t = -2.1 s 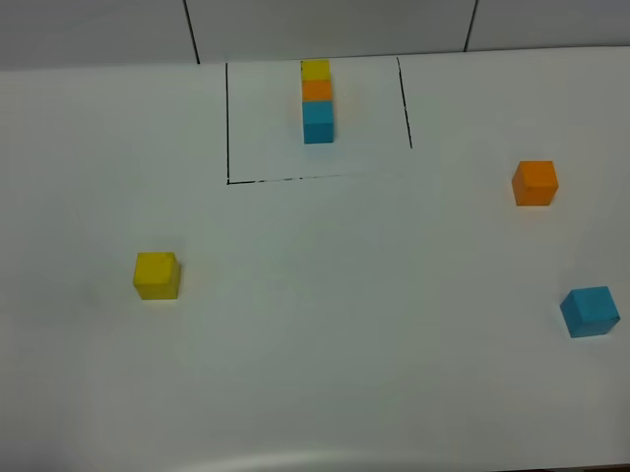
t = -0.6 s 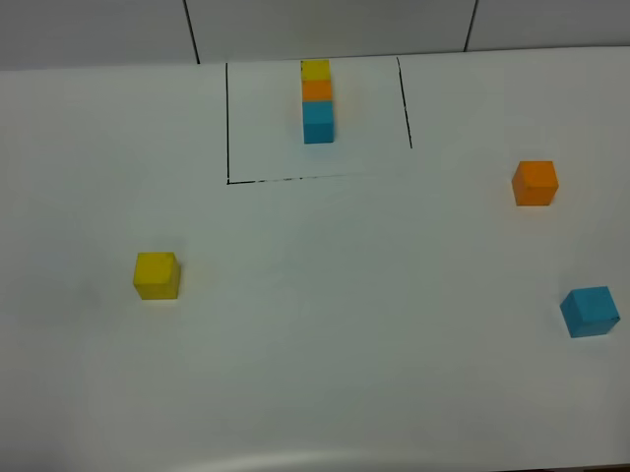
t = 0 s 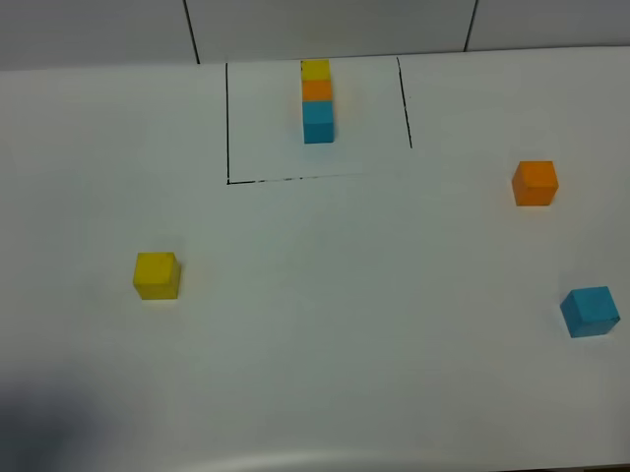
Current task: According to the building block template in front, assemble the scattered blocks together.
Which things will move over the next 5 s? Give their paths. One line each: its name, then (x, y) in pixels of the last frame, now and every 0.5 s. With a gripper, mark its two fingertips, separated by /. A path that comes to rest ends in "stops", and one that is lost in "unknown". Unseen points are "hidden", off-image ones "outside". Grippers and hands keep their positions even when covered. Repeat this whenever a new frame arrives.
yellow block: (156, 275) (156, 275) (156, 275) (156, 275) (155, 276) (191, 263) (273, 239) (324, 229) (341, 226) stops
left gripper: outside (0, 277)/(51, 277) (35, 287)/(135, 288) (87, 282)/(179, 286) (113, 291)/(179, 294) (171, 279)/(205, 275) (263, 255)/(284, 238) (316, 246)/(330, 223) (335, 243)/(343, 217) (337, 243)/(343, 216) (330, 252)/(337, 202)

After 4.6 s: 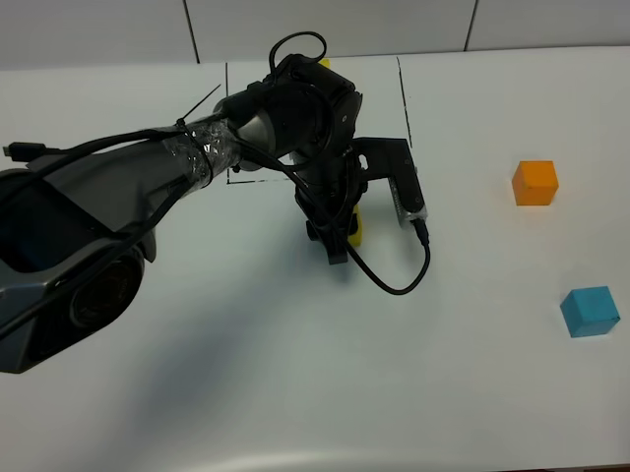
left gripper: (338, 243)/(344, 216) (328, 254)/(336, 199) (275, 212)/(284, 159) (152, 167)/(169, 153) outside outside outside outside outside outside outside

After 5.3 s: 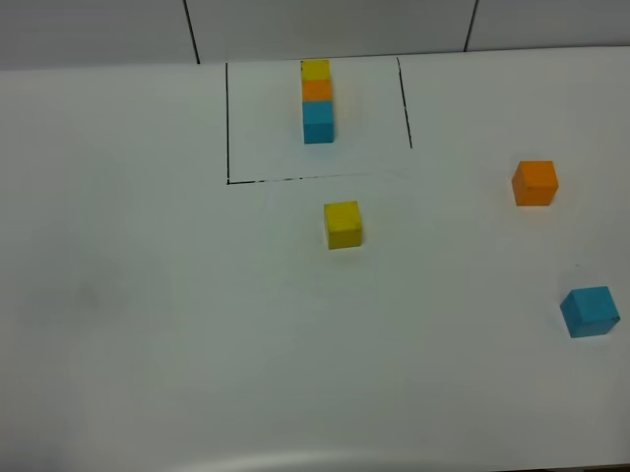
orange block: (534, 183) (534, 183) (534, 183) (534, 183) (504, 187) (455, 193) (413, 203) (395, 220) (386, 221) (381, 222) (380, 222)
right gripper: outside outside (562, 199)/(627, 199) (510, 191)/(586, 185) (475, 195)/(533, 182) (449, 207)/(472, 185) (425, 220)/(420, 192) (407, 235)/(403, 208) (398, 237)/(394, 209) (393, 238)/(389, 209) (391, 238)/(388, 209)

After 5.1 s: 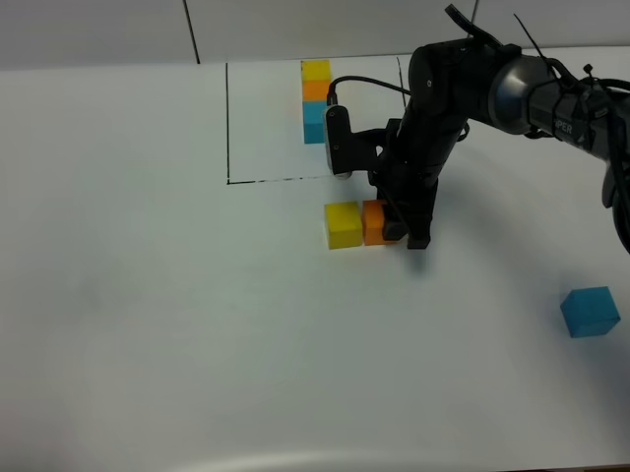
blue block: (590, 312) (590, 312) (590, 312) (590, 312) (590, 312) (590, 312) (592, 310) (580, 294) (547, 263) (463, 205) (426, 213)
right gripper: (391, 238)/(388, 209) (389, 239)/(386, 210) (389, 239)/(386, 210) (398, 244)/(394, 186) (467, 287)/(505, 251) (536, 330)/(617, 315) (546, 332)/(628, 321) (549, 313)/(609, 299) (539, 279)/(562, 258) (467, 225)/(467, 197) (432, 230)/(430, 202)

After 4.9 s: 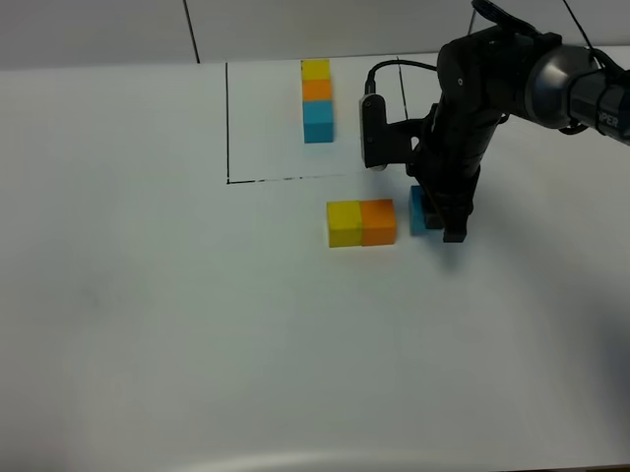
blue block: (427, 210) (420, 220) (414, 223) stops
right gripper: (433, 227)/(431, 200) (425, 238)/(424, 209) (420, 241)/(419, 211) (418, 242)/(417, 211) (418, 242)/(417, 211) (420, 239)/(418, 204) (449, 229)/(441, 178) (522, 223)/(505, 189) (596, 217)/(570, 201) (437, 202)/(431, 164) (380, 237)/(384, 182)

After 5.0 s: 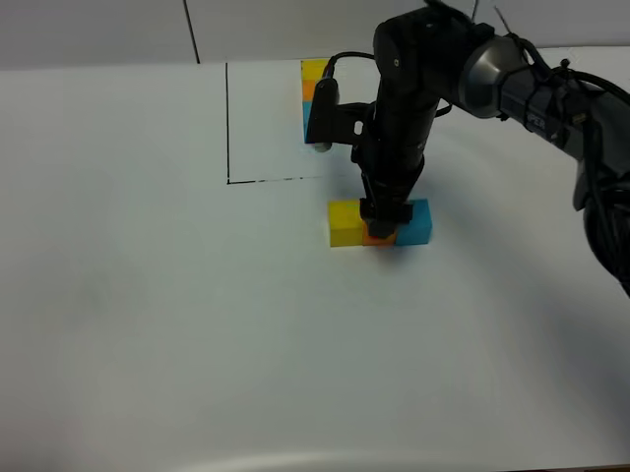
yellow block: (345, 223) (346, 214) (357, 195) hidden hidden hidden hidden (335, 207) stops
orange block: (379, 222) (380, 218) (371, 217) (354, 214) (344, 224) (341, 235) stops
blue block: (412, 221) (414, 223) (385, 242) (358, 244) (348, 254) (345, 265) stops
right gripper: (380, 237)/(384, 180) (380, 236)/(385, 204) (356, 233)/(399, 214) (335, 229)/(376, 225) (323, 239)/(368, 234) (318, 240)/(387, 231) (371, 174)/(440, 166) (424, 107)/(493, 101) outside outside outside

